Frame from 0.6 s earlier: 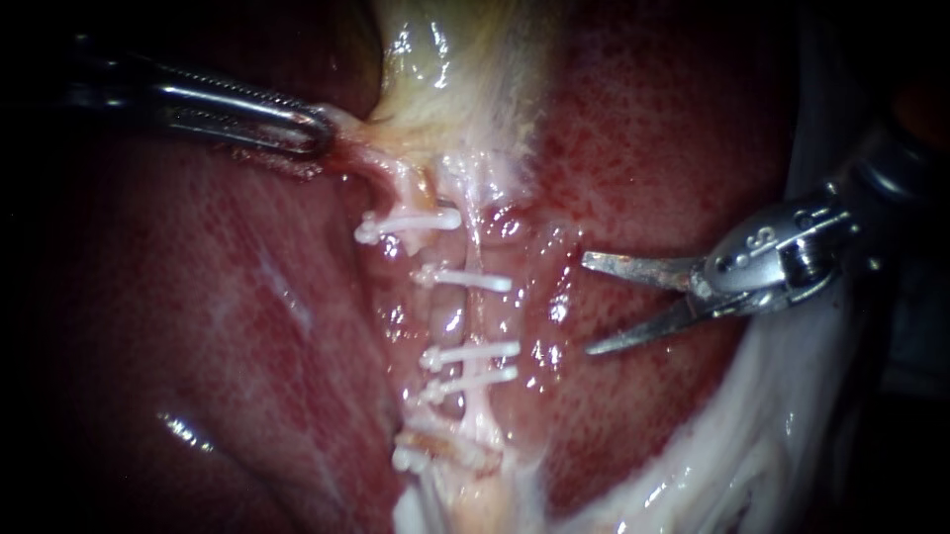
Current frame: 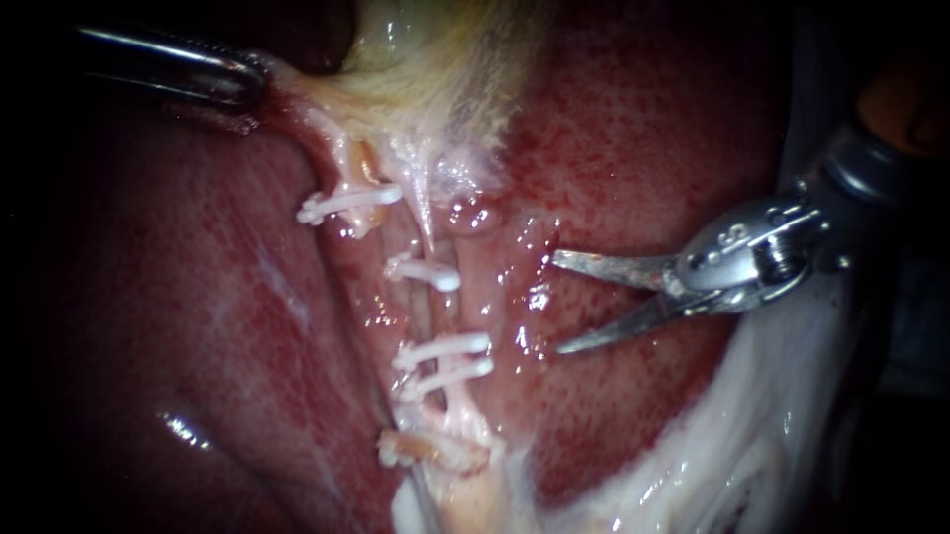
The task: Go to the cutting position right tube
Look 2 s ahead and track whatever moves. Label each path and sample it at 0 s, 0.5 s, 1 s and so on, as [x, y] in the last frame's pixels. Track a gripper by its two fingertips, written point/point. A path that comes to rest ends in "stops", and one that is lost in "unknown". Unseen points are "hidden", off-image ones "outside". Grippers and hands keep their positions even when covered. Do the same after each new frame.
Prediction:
right gripper: [555, 258]/[558, 350] [490, 275]/[471, 346] [447, 300]/[411, 352] [390, 310]/[393, 368] [335, 311]/[353, 366]

